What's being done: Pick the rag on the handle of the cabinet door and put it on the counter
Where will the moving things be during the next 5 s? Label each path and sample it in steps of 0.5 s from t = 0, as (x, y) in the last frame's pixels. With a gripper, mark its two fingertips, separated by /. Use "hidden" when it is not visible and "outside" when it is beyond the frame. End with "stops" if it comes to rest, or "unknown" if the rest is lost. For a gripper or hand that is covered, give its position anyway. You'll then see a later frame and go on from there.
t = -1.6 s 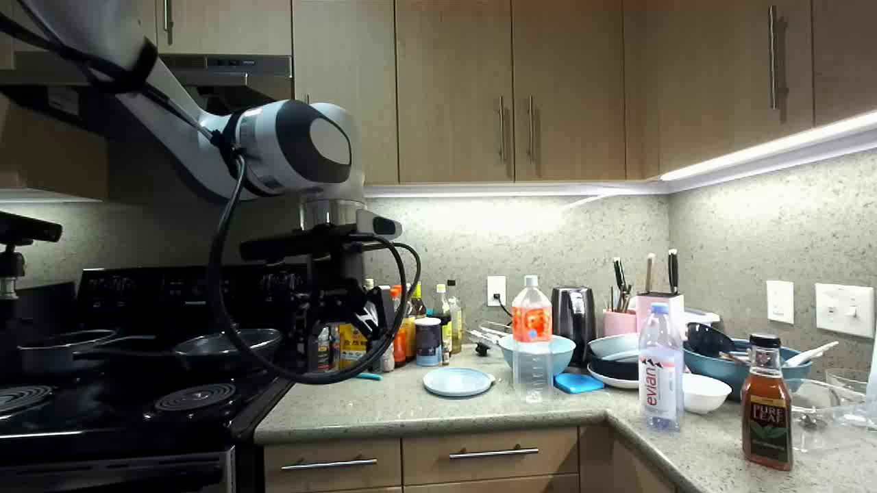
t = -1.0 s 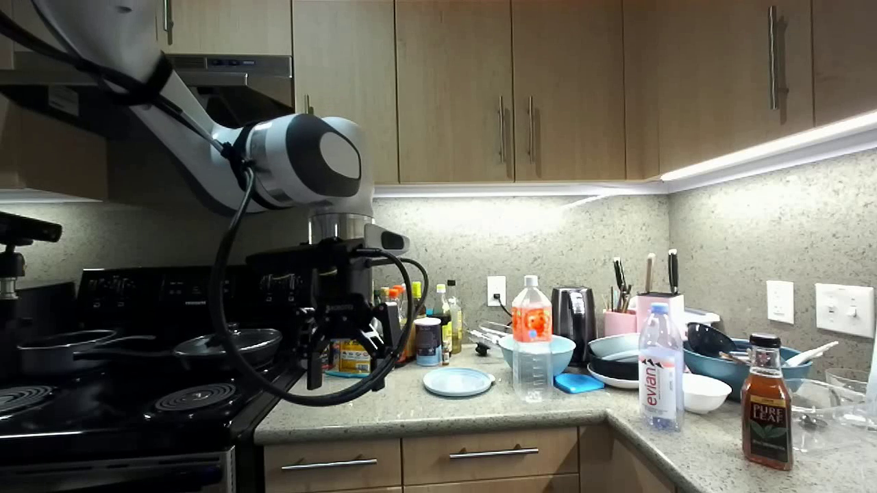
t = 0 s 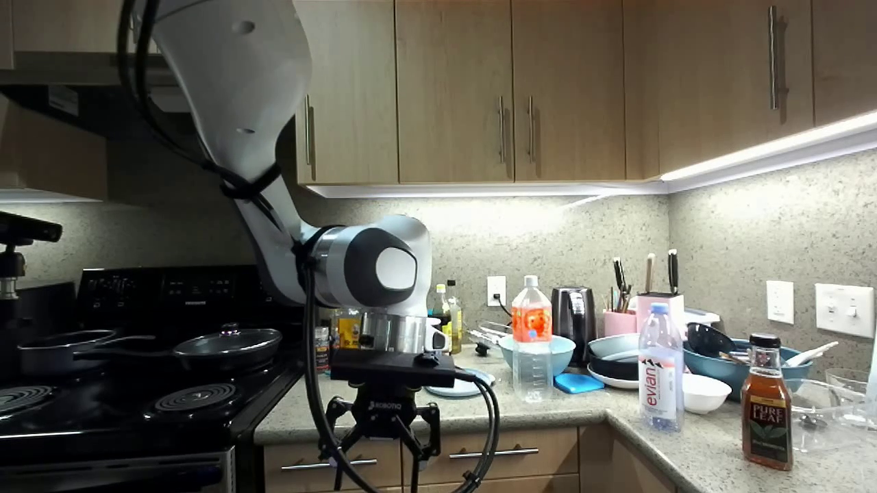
gripper: (412, 490)/(343, 488) (411, 485)/(345, 483) (371, 484)/(320, 467) outside outside outside outside outside outside outside outside

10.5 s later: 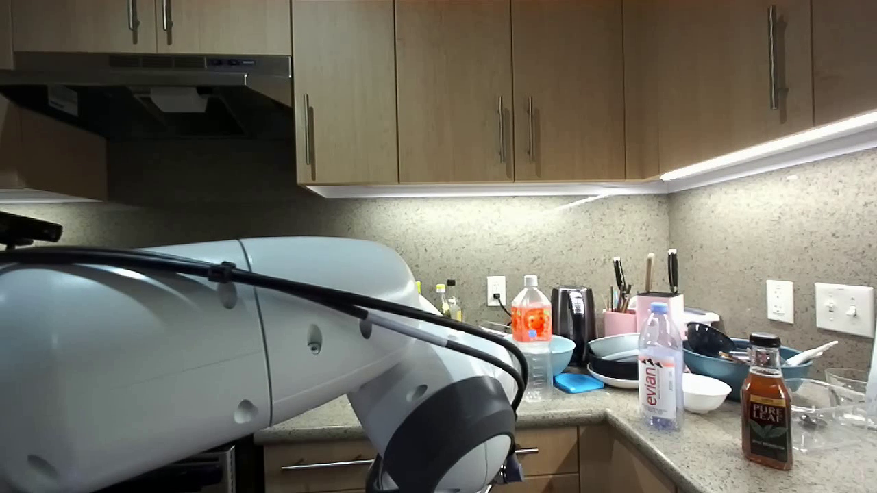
grey rag: hidden hidden hidden hidden hidden hidden hidden (408, 480) (381, 470) (396, 453) (395, 414)
gripper: outside outside outside outside outside (438, 475)/(436, 474) (448, 449)/(446, 448) (416, 450)/(413, 449) (376, 452)/(374, 451) (400, 403)/(398, 402) (411, 363)/(409, 362)

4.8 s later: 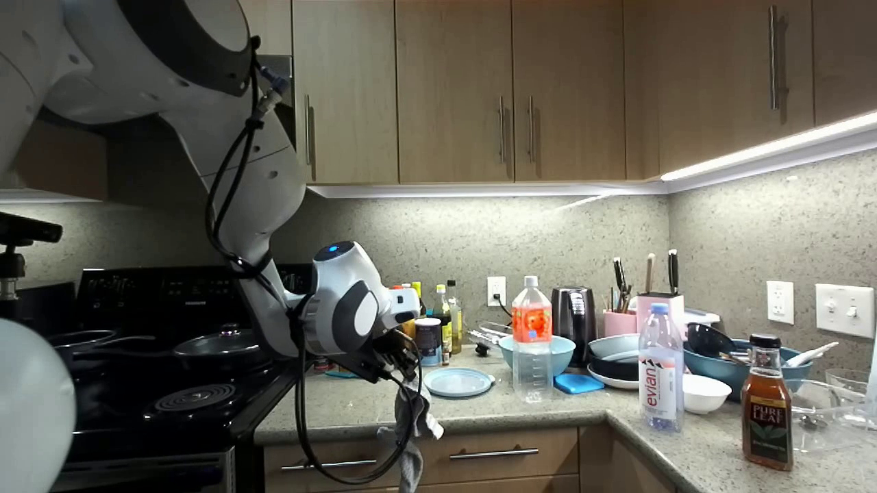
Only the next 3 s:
grey rag: (410, 433) (374, 385) (343, 367) (336, 390) stops
gripper: (412, 378)/(409, 377) (385, 337)/(383, 336) (342, 322)/(340, 321) (355, 382)/(353, 380) (374, 402)/(364, 396) (384, 406)/(361, 394) (384, 406)/(361, 394)

